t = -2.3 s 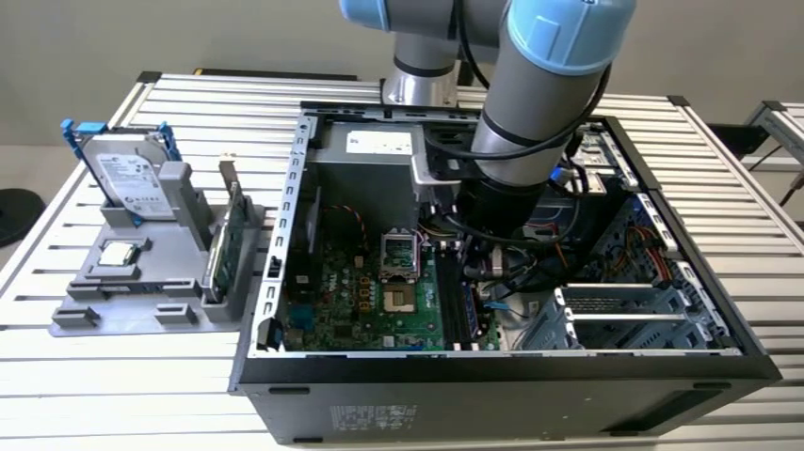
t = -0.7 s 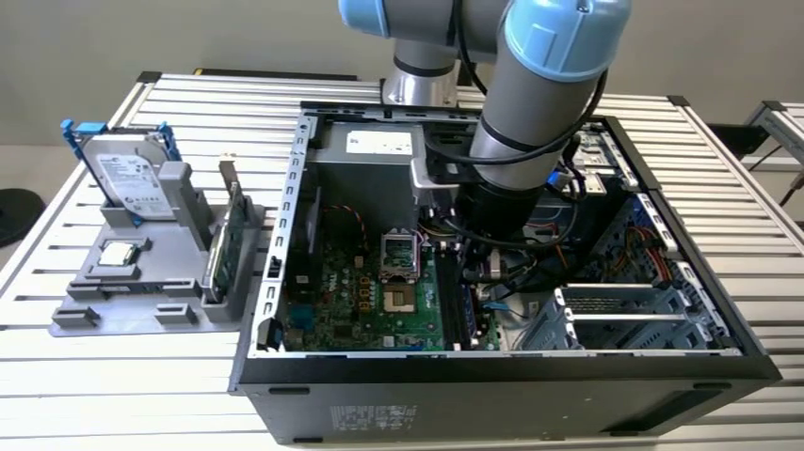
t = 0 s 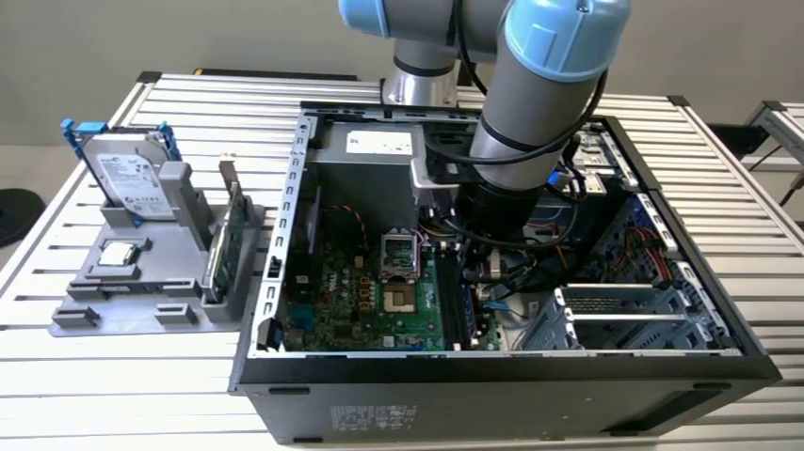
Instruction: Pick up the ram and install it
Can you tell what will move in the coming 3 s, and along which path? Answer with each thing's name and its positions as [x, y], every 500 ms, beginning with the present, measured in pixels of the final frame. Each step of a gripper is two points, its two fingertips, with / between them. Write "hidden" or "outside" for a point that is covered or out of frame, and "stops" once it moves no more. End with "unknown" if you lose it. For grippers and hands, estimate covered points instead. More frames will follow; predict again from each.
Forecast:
gripper: [465, 282]/[465, 282] [465, 282]/[465, 282] [466, 278]/[466, 278] [470, 268]/[470, 268] [473, 256]/[473, 256] [477, 244]/[477, 244] [480, 237]/[480, 237]

